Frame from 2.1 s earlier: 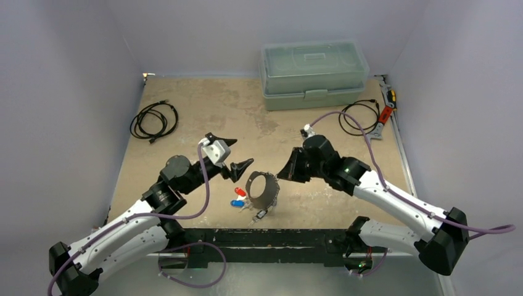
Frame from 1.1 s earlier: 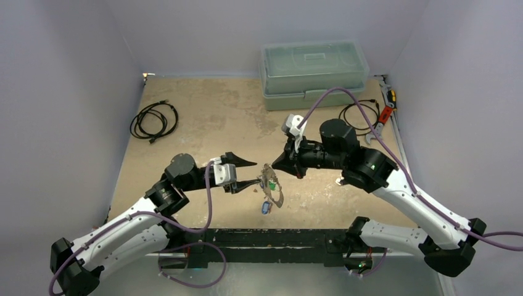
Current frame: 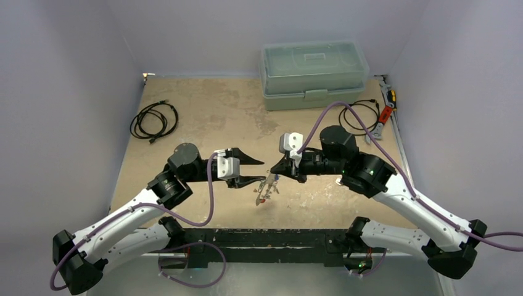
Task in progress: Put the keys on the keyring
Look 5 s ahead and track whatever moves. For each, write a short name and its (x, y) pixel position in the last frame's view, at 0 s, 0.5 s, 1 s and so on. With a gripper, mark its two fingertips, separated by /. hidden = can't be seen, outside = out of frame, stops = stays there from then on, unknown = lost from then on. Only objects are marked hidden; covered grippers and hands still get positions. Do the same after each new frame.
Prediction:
metal keyring with tagged keys: (266, 188) (266, 190) (275, 192) (274, 194) (261, 194) (257, 191) (253, 189) (252, 187) (256, 186) stops
robot's left gripper: (265, 164)/(266, 177) (267, 166)/(267, 174) (268, 171)/(268, 173) (266, 172)/(266, 173) (259, 172)/(259, 173) (256, 169)/(256, 171) (256, 168)/(256, 169) stops
robot's right gripper: (271, 170)/(271, 170) (269, 171)/(269, 171) (266, 171)/(266, 171) (265, 169)/(267, 155) (265, 169)/(266, 162) (262, 171)/(262, 164) (258, 171)/(258, 165) (257, 168)/(257, 164) stops

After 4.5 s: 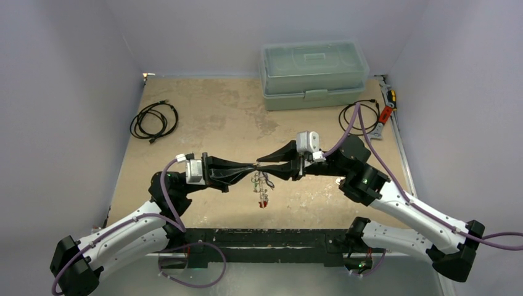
robot's left gripper: (256, 164)/(256, 166) (255, 165)/(255, 166) (254, 165)/(255, 166) (254, 164)/(254, 166) (254, 164)/(254, 167) (247, 154)/(251, 170) (255, 163)/(255, 173) (257, 165)/(257, 172) (259, 168)/(259, 172) stops
robot's right gripper: (257, 167)/(257, 160) (258, 167)/(258, 161) (257, 167)/(257, 162) (255, 165)/(255, 163) (254, 165)/(254, 165) (257, 170)/(257, 170) (260, 167)/(260, 167) (261, 169)/(261, 169) (261, 170)/(261, 170) (259, 171)/(259, 165) (266, 173)/(267, 166)

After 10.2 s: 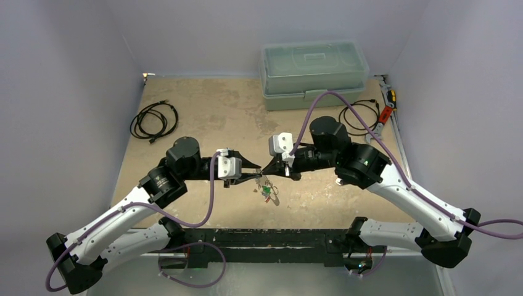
robot's right gripper: (262, 171)/(262, 171) (262, 171)/(262, 171) (261, 171)/(261, 171) (257, 173)/(257, 160) (266, 172)/(267, 159) (261, 174)/(261, 165) (259, 174)/(258, 166) stops

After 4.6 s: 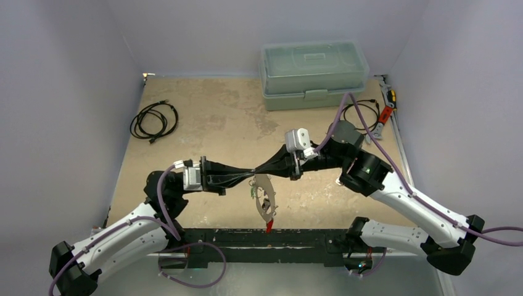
metal keyring with tagged keys: (264, 197) (266, 192) (269, 186) (254, 185) (259, 183) (263, 183) (254, 182) (258, 179) stops
robot's left gripper: (256, 171)/(256, 172) (252, 160)/(254, 172) (255, 164)/(256, 170) (258, 164)/(258, 171) (257, 161)/(258, 168) (256, 158)/(257, 168) (256, 161)/(257, 166) stops
robot's right gripper: (255, 170)/(255, 170) (256, 165)/(256, 165) (259, 163)/(259, 163) (259, 163)/(259, 163) (259, 163)/(259, 163) (257, 163)/(257, 163) (257, 164)/(257, 164) (256, 171)/(256, 154) (265, 167)/(266, 154) (260, 167)/(260, 157) (258, 165)/(258, 157)

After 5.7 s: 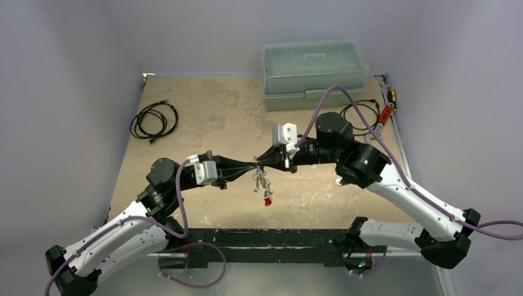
metal keyring with tagged keys: (262, 181) (262, 183) (263, 185) (262, 174) (260, 162) (258, 151) (278, 130) (304, 107) (324, 98) (332, 96) (337, 96)
robot's left gripper: (257, 164)/(257, 166) (258, 167)/(258, 169) (258, 170)/(258, 171) (255, 161)/(258, 175) (235, 152)/(244, 175) (226, 149)/(239, 173) (232, 151)/(244, 170) (252, 157)/(262, 171) (285, 171)/(292, 184) (324, 174)/(331, 181) (339, 180)/(346, 186)
robot's right gripper: (256, 163)/(256, 160) (256, 167)/(256, 164) (256, 170)/(256, 168) (255, 170)/(255, 170) (256, 156)/(256, 156) (267, 130)/(267, 130) (285, 105)/(285, 105) (316, 84)/(316, 84) (341, 71)/(341, 71) (351, 65)/(351, 65) (357, 68)/(357, 68)

